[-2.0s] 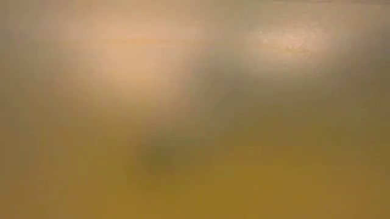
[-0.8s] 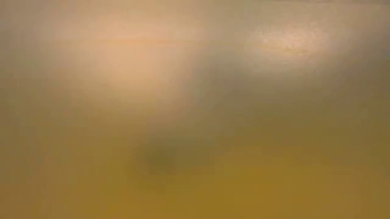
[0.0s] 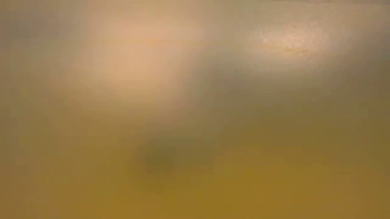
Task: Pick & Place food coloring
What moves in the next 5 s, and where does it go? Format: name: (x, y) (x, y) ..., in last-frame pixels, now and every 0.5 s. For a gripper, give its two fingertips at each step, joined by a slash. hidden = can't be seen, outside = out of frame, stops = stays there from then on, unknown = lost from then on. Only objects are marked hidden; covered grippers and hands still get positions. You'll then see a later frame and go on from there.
robot gripper: outside outside outside (198, 30)/(216, 30) (198, 79)/(216, 79) (200, 112)/(220, 112) (193, 131)/(214, 131) (182, 137)/(204, 137) (187, 137)/(208, 137) (186, 140)/(208, 140) (178, 148)/(201, 148)

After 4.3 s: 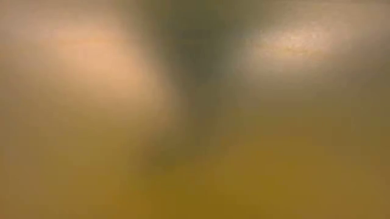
robot gripper: (189, 137)/(210, 137) (181, 144)/(204, 144) (174, 152)/(197, 152) (168, 158)/(192, 158) (176, 145)/(200, 145) (185, 81)/(210, 81) (180, 15)/(204, 15) outside outside outside outside

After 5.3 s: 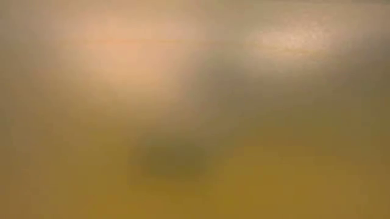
robot gripper: outside outside outside outside outside outside outside (213, 27)/(232, 27) (141, 58)/(158, 58) (151, 67)/(168, 67) (160, 94)/(178, 94)

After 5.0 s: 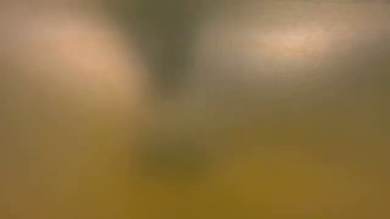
robot gripper: (160, 94)/(178, 94) (134, 143)/(155, 143) (132, 147)/(156, 147) (134, 152)/(160, 152) (132, 151)/(162, 151) (126, 144)/(173, 144) (119, 24)/(177, 33) outside (131, 27)/(152, 27) (113, 61)/(134, 61) (119, 67)/(140, 67)

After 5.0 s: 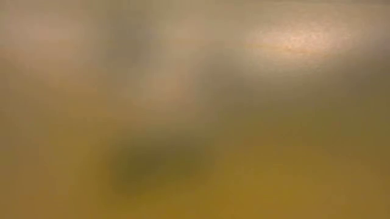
robot gripper: (119, 67)/(140, 67) (122, 76)/(146, 76) (121, 80)/(145, 80) (120, 85)/(144, 85) (115, 83)/(139, 83) (98, 59)/(120, 59) (105, 51)/(126, 51) (167, 35)/(188, 35) (204, 35)/(224, 35) (204, 62)/(222, 62) (204, 91)/(222, 91)

